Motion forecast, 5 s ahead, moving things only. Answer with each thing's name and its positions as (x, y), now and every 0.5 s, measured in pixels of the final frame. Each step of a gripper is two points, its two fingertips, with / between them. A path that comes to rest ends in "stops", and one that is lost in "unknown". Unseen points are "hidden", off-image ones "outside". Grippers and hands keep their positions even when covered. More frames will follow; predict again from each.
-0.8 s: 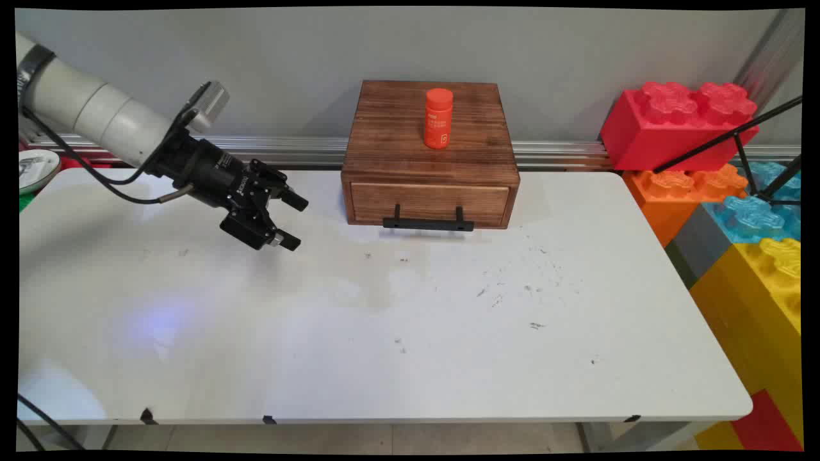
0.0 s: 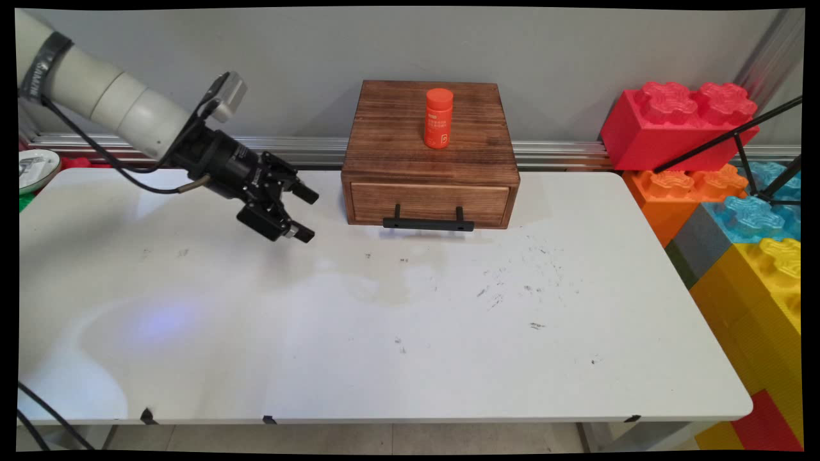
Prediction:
wooden drawer with black handle: (430, 169) (430, 169) (430, 169) (430, 169) (430, 169) (430, 169) (430, 172) (431, 179) (431, 190) (432, 199) (432, 206)
robot gripper: (315, 199)/(311, 238) (359, 180)/(361, 220) (398, 171)/(403, 211) (422, 188)/(423, 226) (426, 206)/(428, 244) (426, 218)/(429, 255) (426, 227)/(430, 265) (426, 236)/(432, 276) (426, 248)/(431, 290) (421, 259)/(426, 302) (417, 268)/(423, 312)

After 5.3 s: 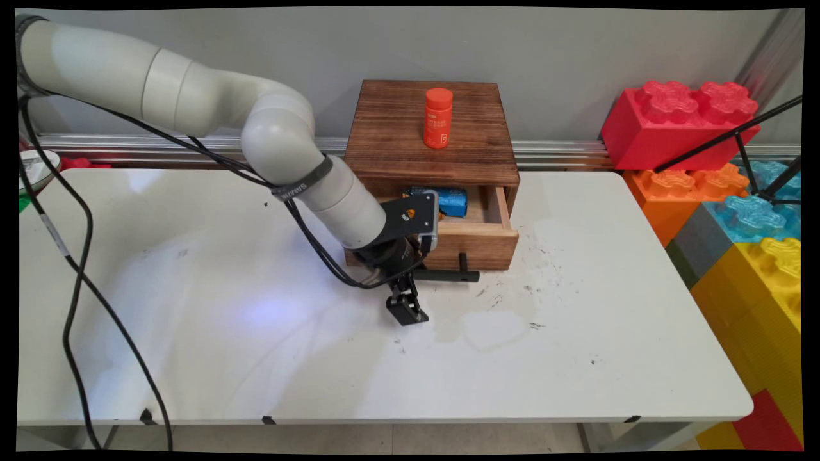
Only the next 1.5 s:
wooden drawer with black handle: (432, 210) (433, 224) (434, 241) (434, 251)
small blue box: (437, 202) (437, 214) (437, 228) (437, 236)
yellow and black toy: (423, 207) (422, 220) (422, 235) (422, 243)
robot gripper: (418, 273)/(424, 319) (418, 291)/(425, 340) (417, 312)/(425, 365) (418, 324)/(427, 379)

